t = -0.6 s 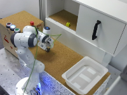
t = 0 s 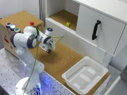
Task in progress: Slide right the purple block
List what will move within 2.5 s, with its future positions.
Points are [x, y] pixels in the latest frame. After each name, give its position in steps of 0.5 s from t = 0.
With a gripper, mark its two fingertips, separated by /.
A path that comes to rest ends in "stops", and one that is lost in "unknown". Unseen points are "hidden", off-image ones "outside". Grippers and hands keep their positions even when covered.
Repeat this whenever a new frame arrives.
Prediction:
purple block: [49, 51] [51, 53] [53, 54] [55, 56] [58, 57] [60, 59]
robot gripper: [48, 51]/[50, 53] [50, 53]/[52, 54] [52, 54]/[53, 55] [54, 56]/[55, 57] [56, 57]/[58, 59] [58, 59]/[60, 60]

